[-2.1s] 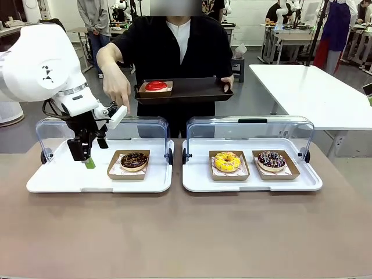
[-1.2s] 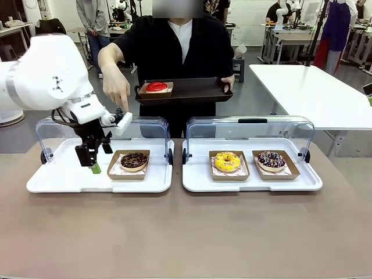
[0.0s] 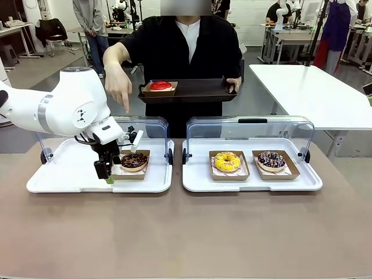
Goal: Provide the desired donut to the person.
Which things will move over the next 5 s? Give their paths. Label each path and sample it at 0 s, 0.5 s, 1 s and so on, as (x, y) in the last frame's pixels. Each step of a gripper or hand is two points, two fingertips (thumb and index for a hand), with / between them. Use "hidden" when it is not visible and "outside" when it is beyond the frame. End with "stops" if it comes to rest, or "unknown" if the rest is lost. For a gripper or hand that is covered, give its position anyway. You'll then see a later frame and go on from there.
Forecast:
chocolate donut in cardboard box: (130, 164) (130, 164) (131, 163) (132, 162) (131, 159) (131, 147) (130, 121) (143, 87) (148, 74) stops
red donut in cardboard box: (160, 88) (160, 88) (160, 88) (160, 88) (161, 88) (161, 89) (160, 89) (156, 90) (146, 97) (141, 103) (139, 105)
black serving tray: (188, 91) (188, 91) (188, 91) (188, 91) (188, 91) (189, 91) (188, 92) (184, 93) (178, 99) (174, 104) (173, 106)
human hand on the left: (131, 93)/(128, 112) (131, 94)/(128, 113) (131, 94)/(128, 114) (131, 95)/(127, 115) (130, 93)/(126, 113) (128, 86)/(125, 105) (128, 84)/(125, 98) (132, 86)/(130, 95) (128, 86)/(120, 99) (124, 87)/(112, 103) (122, 89)/(110, 104)
human hand on the right: (227, 80)/(231, 92) (227, 80)/(231, 92) (227, 81)/(231, 92) (227, 81)/(231, 92) (227, 80)/(231, 92) (228, 81)/(232, 92) (228, 81)/(231, 93) (226, 82)/(229, 95) (226, 87)/(229, 102) (226, 91)/(229, 107) (226, 92)/(229, 109)
robot's left gripper: (111, 183)/(118, 165) (110, 182)/(117, 167) (115, 177)/(116, 174) (115, 176)/(116, 173) (115, 174)/(115, 174) (116, 160)/(116, 160) (110, 125)/(110, 124) (124, 87)/(124, 86) (131, 72)/(131, 72) stops

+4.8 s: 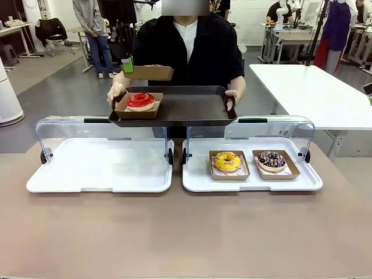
chocolate donut in cardboard box: (148, 73) (149, 73) (160, 80) (174, 88) (188, 95) (191, 99) (191, 101) stops
robot's left gripper: (130, 72)/(130, 72) (130, 72)/(131, 72) (160, 88)/(160, 88) (178, 83)/(178, 82) (177, 97)/(177, 96) (178, 104)/(178, 104) (177, 107)/(177, 106) (177, 110)/(180, 106) (176, 107)/(182, 97) (173, 103)/(180, 92) (139, 58)/(149, 49)

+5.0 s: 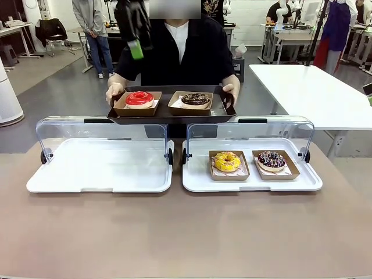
chocolate donut in cardboard box: (191, 103) (191, 104) (196, 100) (200, 96) (235, 86) (278, 75) (298, 84) (307, 93) (309, 93) (311, 94) (313, 95)
red donut in cardboard box: (138, 103) (139, 104) (144, 100) (148, 96) (200, 91) (265, 85) (300, 96) (318, 106) (320, 106) (323, 107) (324, 108)
black serving tray: (172, 105) (173, 106) (178, 102) (183, 98) (222, 91) (270, 82) (296, 92) (309, 100) (311, 101) (313, 102) (314, 102)
human hand on the left: (121, 88)/(109, 103) (121, 90)/(110, 104) (125, 87)/(115, 102) (129, 85)/(119, 100) (185, 85)/(179, 97) (254, 85)/(253, 94) (296, 99)/(294, 107) (319, 110)/(315, 117) (322, 111)/(318, 118) (326, 112)/(321, 119) (328, 112)/(323, 120)
human hand on the right: (223, 88)/(228, 106) (223, 90)/(228, 107) (227, 86)/(231, 104) (230, 83)/(235, 100) (252, 74)/(252, 87) (279, 64)/(273, 71) (289, 74)/(283, 80) (293, 84)/(288, 89) (294, 84)/(289, 90) stops
robot's left gripper: (139, 58)/(149, 49) (78, 55)/(94, 43) (42, 88)/(60, 73) (41, 88)/(58, 73) (42, 88)/(58, 74) (42, 88)/(58, 74) (39, 85)/(55, 71) (2, 86)/(19, 74) outside/(14, 96) stops

